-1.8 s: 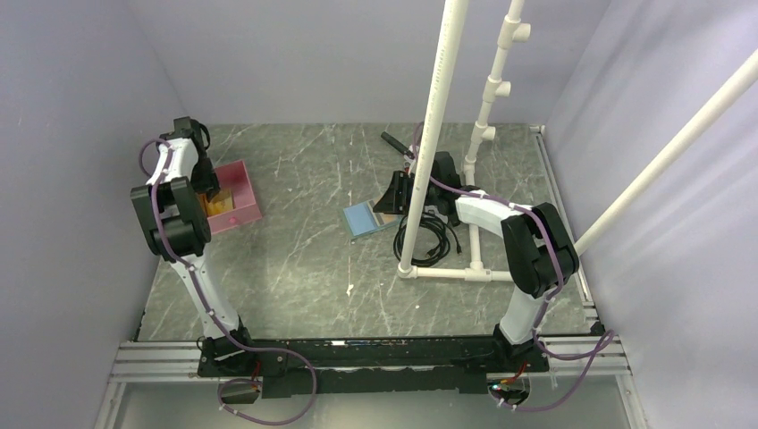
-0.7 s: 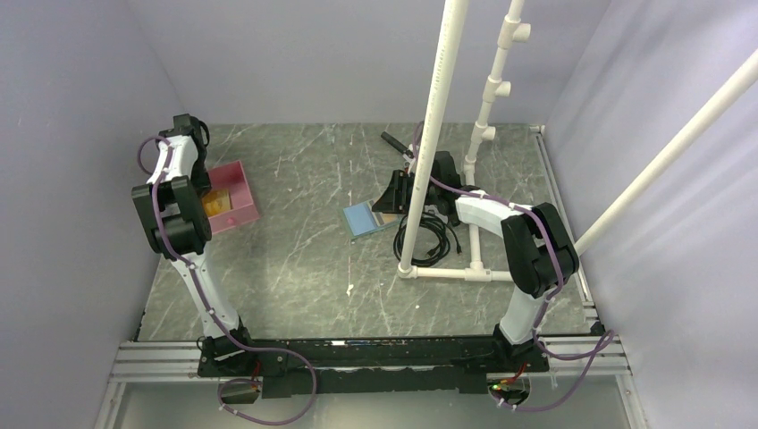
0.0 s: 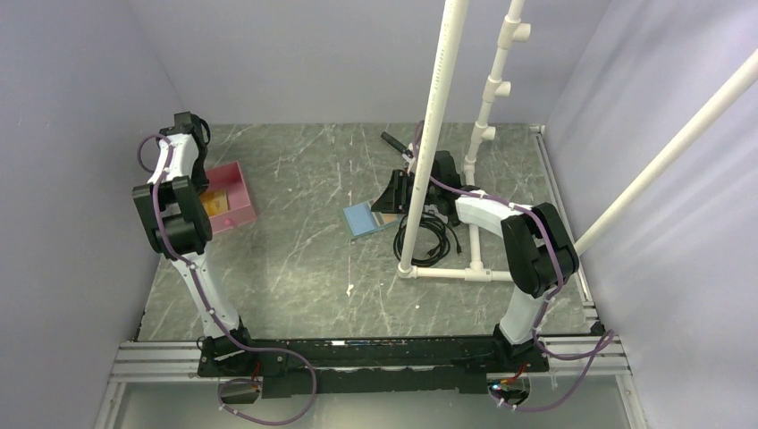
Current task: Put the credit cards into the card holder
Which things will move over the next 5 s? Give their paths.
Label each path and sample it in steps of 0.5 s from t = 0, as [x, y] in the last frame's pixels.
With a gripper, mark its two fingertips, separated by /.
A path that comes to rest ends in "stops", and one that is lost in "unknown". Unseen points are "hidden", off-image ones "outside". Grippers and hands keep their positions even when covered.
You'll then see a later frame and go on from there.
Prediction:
orange credit card: hidden hidden hidden hidden hidden hidden [352, 206] [356, 212] [361, 220] [362, 221] [367, 217]
robot's left gripper: [181, 202]/[192, 200] [184, 200]/[190, 199] [186, 196]/[188, 196] [189, 194]/[189, 194] [191, 186]/[191, 186] [207, 163]/[207, 163] [321, 181]/[321, 181] [351, 208]/[351, 208] [354, 217]/[354, 217] [354, 223]/[354, 223] [358, 215]/[358, 215]
robot's right gripper: [372, 208]/[381, 210] [372, 208]/[381, 210] [372, 208]/[381, 210] [372, 208]/[381, 210] [371, 210]/[380, 212] [373, 211]/[382, 213] [376, 213]/[384, 214] [388, 212]/[391, 213] stops

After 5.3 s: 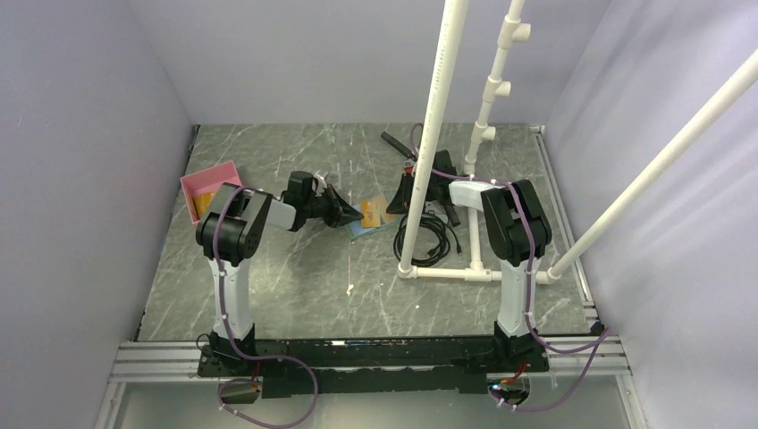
robot's left gripper: [363, 216]/[363, 216] [363, 215]/[363, 215] [362, 215]/[362, 215] [370, 214]/[370, 214] [375, 212]/[375, 212] [375, 211]/[375, 211] [372, 217]/[372, 217] [368, 224]/[374, 219] [351, 224]/[367, 209] [331, 257]/[350, 237] [345, 242]/[362, 224]
robot's right gripper: [388, 211]/[390, 211] [387, 211]/[389, 211] [387, 211]/[389, 211] [385, 212]/[388, 213] [392, 197]/[401, 198] [387, 202]/[390, 202] [382, 206]/[384, 207] [378, 214]/[384, 216] [389, 209]/[396, 212] [381, 222]/[386, 224] [380, 217]/[388, 219]

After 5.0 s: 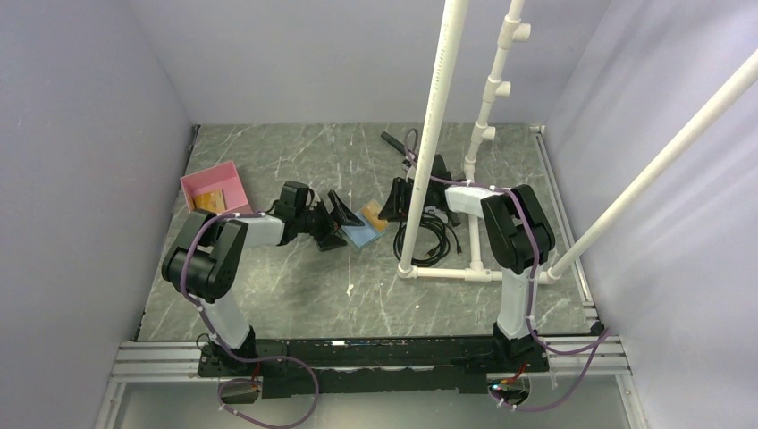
robot's left gripper: [345, 242]/[362, 224] [348, 236]/[363, 217] [358, 215]/[374, 200] [365, 221]/[378, 210] [369, 217]/[376, 213] [367, 225]/[372, 222] [366, 226]/[369, 224] [366, 226]/[367, 226] [366, 226]/[366, 226] [369, 225]/[373, 223] [376, 210]/[379, 208]
robot's right gripper: [380, 217]/[388, 219] [386, 212]/[393, 214] [373, 224]/[379, 227] [391, 211]/[400, 213] [389, 211]/[397, 213] [384, 210]/[398, 211] [395, 217]/[409, 216] [386, 219]/[399, 212] [396, 205]/[404, 208] [392, 214]/[399, 215] [397, 212]/[404, 214]

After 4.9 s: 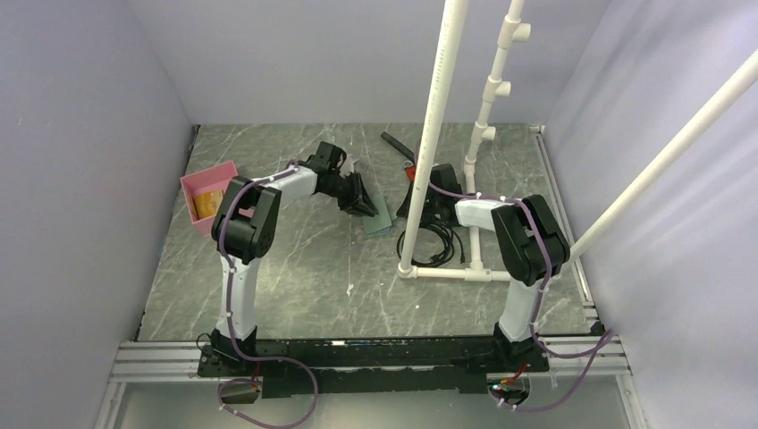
robot's right gripper: [397, 213]/[404, 215] [396, 207]/[401, 208] [399, 207]/[399, 207] [396, 205]/[397, 206] [396, 206]/[399, 206] [395, 205]/[398, 206] [397, 208]/[400, 209] [400, 207]/[402, 208] [400, 208]/[400, 208] [392, 207]/[392, 207] [384, 212]/[384, 212]

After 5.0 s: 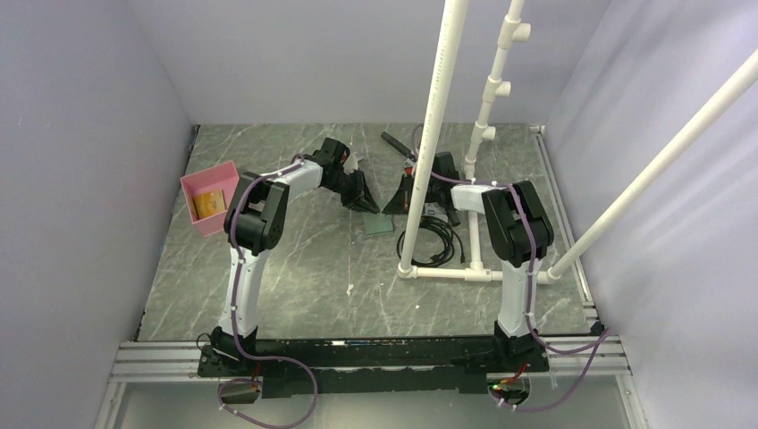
robot's left gripper: [377, 212]/[378, 211] [377, 212]/[378, 211] [377, 212]/[378, 211] [377, 212]/[378, 211] [377, 212]/[378, 211] [377, 212]/[378, 211] [377, 212]/[378, 211] [377, 212]/[378, 211] [371, 213]/[374, 211] [362, 225]/[363, 224] [362, 225]/[364, 224]

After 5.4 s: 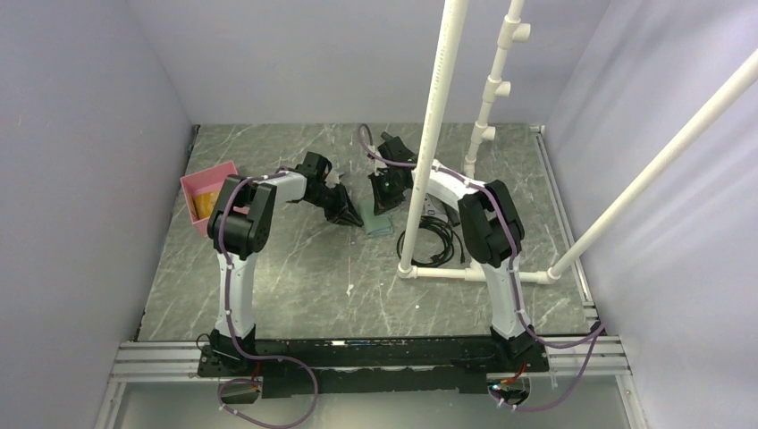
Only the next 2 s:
robot's left gripper: [363, 225]/[364, 224] [363, 225]/[364, 224] [355, 208]/[363, 202] [324, 180]/[346, 172] [220, 120]/[260, 123]
robot's right gripper: [375, 215]/[375, 215] [375, 219]/[376, 218] [383, 184]/[396, 187] [436, 168]/[468, 170] [511, 168]/[555, 169]

